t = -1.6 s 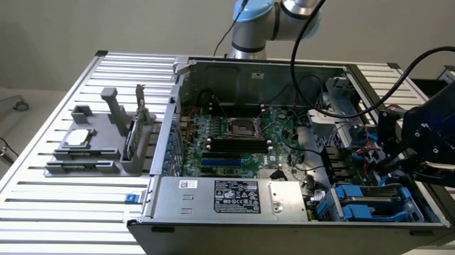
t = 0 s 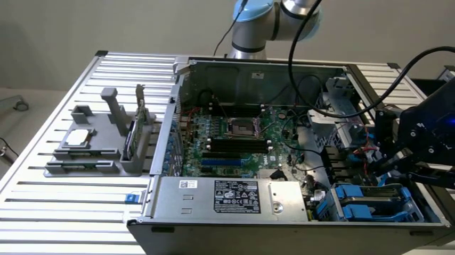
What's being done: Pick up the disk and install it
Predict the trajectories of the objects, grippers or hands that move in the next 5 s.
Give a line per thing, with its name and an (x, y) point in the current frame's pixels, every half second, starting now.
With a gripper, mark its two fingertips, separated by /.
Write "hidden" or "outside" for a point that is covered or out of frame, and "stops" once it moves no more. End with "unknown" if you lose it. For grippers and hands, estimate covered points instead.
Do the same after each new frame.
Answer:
gripper: (376, 173)/(373, 169) (375, 173)/(372, 170) (376, 176)/(373, 172) (378, 180)/(374, 176) (379, 181)/(375, 178) (380, 180)/(377, 176) (381, 179)/(378, 175) (382, 178)/(379, 174) stops

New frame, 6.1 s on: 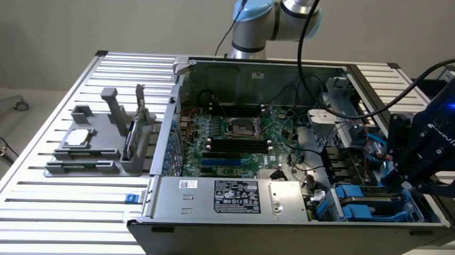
gripper: (388, 190)/(385, 186) (383, 191)/(381, 187) (378, 191)/(376, 187) (377, 191)/(375, 187) (376, 189)/(374, 185) (379, 188)/(377, 184) stops

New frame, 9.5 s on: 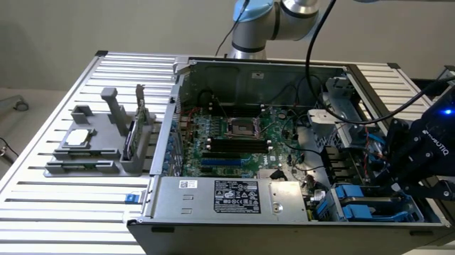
gripper: (380, 191)/(378, 187) (383, 197)/(375, 181) (385, 200)/(373, 175) (387, 201)/(373, 172) (388, 200)/(374, 171) (390, 199)/(375, 169) (389, 195)/(377, 171) (389, 191)/(380, 173) (391, 189)/(382, 170) (395, 186)/(385, 167) (394, 184)/(384, 165)

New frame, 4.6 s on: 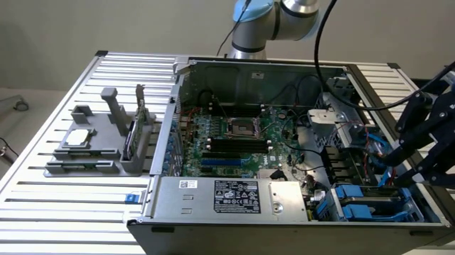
gripper: (395, 185)/(386, 166) (392, 184)/(382, 165) (381, 184)/(372, 165) (375, 181)/(367, 163) (372, 178)/(364, 159) stops

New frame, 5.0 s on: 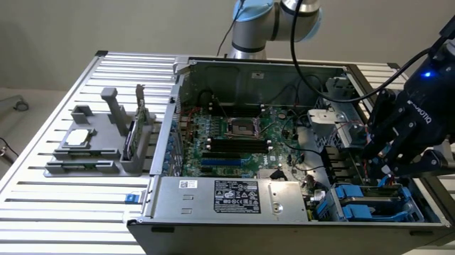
gripper: (371, 177)/(363, 160) (371, 177)/(363, 160) (370, 176)/(363, 160) (368, 171)/(364, 164) (366, 167)/(366, 167) (366, 167)/(366, 167) (366, 168)/(365, 166) (367, 171)/(364, 164) (369, 173)/(364, 161) stops

